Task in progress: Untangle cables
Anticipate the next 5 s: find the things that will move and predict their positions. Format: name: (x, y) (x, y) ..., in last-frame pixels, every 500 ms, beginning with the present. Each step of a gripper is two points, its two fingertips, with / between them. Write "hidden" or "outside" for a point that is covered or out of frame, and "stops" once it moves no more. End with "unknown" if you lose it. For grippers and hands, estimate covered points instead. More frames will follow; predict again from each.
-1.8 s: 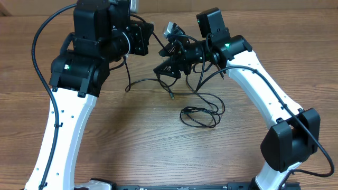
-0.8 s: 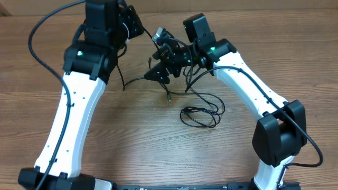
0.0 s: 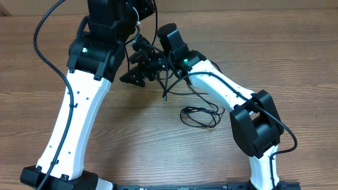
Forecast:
thin black cable: (151, 66) (153, 69) (156, 62) (202, 39) (285, 43) (324, 70) (330, 74) (330, 48) (330, 61) (329, 79) (311, 71)
robot's left gripper: outside outside (158, 10)/(168, 6) (158, 27)/(172, 23) (158, 33)/(171, 30) (159, 36)/(173, 33) (164, 42)/(170, 42) (160, 61)/(163, 61) (147, 69)/(151, 70) (145, 69)/(152, 70) (143, 65)/(154, 68)
robot's right gripper: (122, 77)/(129, 59) (125, 68)/(125, 67) (156, 38)/(157, 38) (214, 12)/(215, 12) (324, 6)/(325, 6) outside outside outside outside outside outside

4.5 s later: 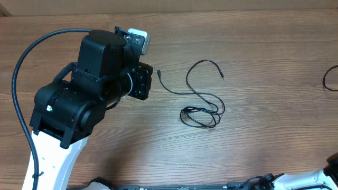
thin black cable: (330, 79) (312, 72) (298, 67) (296, 70) (294, 78) (293, 86) (293, 86) (293, 86) (293, 86) (293, 86) (305, 90)
robot's left gripper: (145, 69)/(151, 70) (144, 65)/(154, 68) (141, 65)/(153, 68) (145, 64)/(156, 66) (148, 65)/(156, 67) (106, 94)/(120, 98) (106, 103)/(119, 105) (104, 99)/(118, 101) (103, 99)/(119, 101) (103, 97)/(120, 100) (111, 91)/(127, 94)
robot's right gripper: outside outside (289, 80)/(302, 87) (295, 71)/(303, 68) (304, 43)/(311, 39) (259, 45)/(273, 37) (228, 52)/(251, 45) (232, 82)/(248, 81) (239, 88)/(259, 85) (256, 88)/(264, 87) (279, 85)/(279, 85)

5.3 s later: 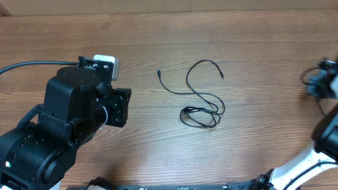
thin black cable: (318, 91) (327, 117) (313, 100) (307, 100) (302, 102) (304, 112) (307, 122) (307, 125) (309, 126) (311, 127) (312, 128)
robot's left gripper: (114, 90)/(130, 92) (119, 88)/(135, 90) (122, 87)/(137, 88) (122, 88)/(137, 90) (125, 87)/(141, 89) (129, 85)/(145, 87) (130, 87)/(146, 89) (131, 85)/(147, 88) (130, 84)/(146, 88) (131, 83)/(144, 86) (124, 90)/(137, 93)
robot's right gripper: (321, 93)/(321, 93) (337, 95)/outside (279, 52)/(300, 57) (258, 57)/(282, 58) outside outside outside (331, 93)/(328, 118) (314, 85)/(317, 110) (247, 76)/(266, 85) (214, 95)/(234, 94)

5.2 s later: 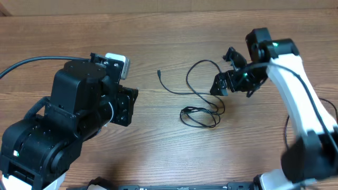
black cable with silver USB plug: (203, 97) (203, 97) (203, 97) (203, 97) (202, 95) (202, 85) (209, 68) (228, 66) (241, 73) (254, 79) (259, 82)
black cable with small plugs: (195, 102) (195, 102) (195, 102) (195, 102) (191, 102) (187, 94) (192, 77) (201, 82) (202, 85) (204, 88) (205, 90)
robot's left gripper: (124, 90)/(137, 93) (126, 91)/(139, 94) (133, 102)/(144, 103) (135, 106)/(147, 108) (136, 104)/(148, 105) (135, 104)/(149, 105) (140, 96)/(154, 98) (156, 87)/(169, 88) (167, 86)/(179, 88) (169, 85)/(181, 88) (175, 83)/(186, 85)
robot's right gripper: (213, 93)/(234, 88) (204, 113)/(230, 103) (211, 112)/(228, 109) (208, 118)/(226, 115) (210, 118)/(210, 118) (205, 99)/(205, 99) (210, 46)/(210, 46) outside outside outside (320, 26)/outside

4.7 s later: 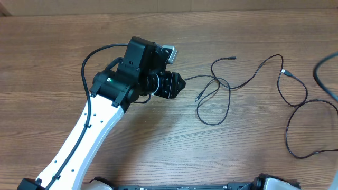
black cable with silver USB plug: (259, 82) (259, 82) (259, 82) (259, 82) (259, 81) (258, 78) (253, 72) (255, 66) (264, 86) (265, 91) (266, 91)
black cable with small plugs: (205, 90) (205, 90) (205, 90) (205, 90) (205, 90) (204, 87) (205, 88) (210, 92) (216, 96) stops
robot's right gripper: outside (287, 40)/(305, 55) (237, 73)/(251, 87) (236, 80)/(245, 97) (235, 84)/(239, 93) (234, 81)/(234, 81) (235, 59)/(235, 59) (261, 33)/(261, 33) outside outside (284, 92)/(295, 109)

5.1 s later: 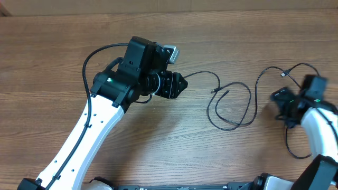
black cable with silver USB plug: (266, 91) (266, 91) (266, 91) (266, 90) (272, 81) (288, 71) hidden hidden hidden hidden hidden
robot's left gripper: (175, 82)/(186, 84) (174, 84)/(186, 86) (174, 85)/(186, 87) (174, 85)/(186, 87) (173, 85)/(185, 87) (172, 85)/(184, 88) (172, 85)/(184, 87) (172, 87)/(183, 89) (165, 84)/(178, 87) (159, 93)/(171, 96) (158, 94)/(171, 98)
robot's right gripper: (271, 98)/(284, 116) (245, 108)/(259, 118) (250, 113)/(260, 120) (254, 116)/(254, 116) (256, 76)/(256, 76) (320, 69)/(320, 69) outside outside (328, 61)/outside (243, 80)/(263, 94) (212, 97)/(233, 105)

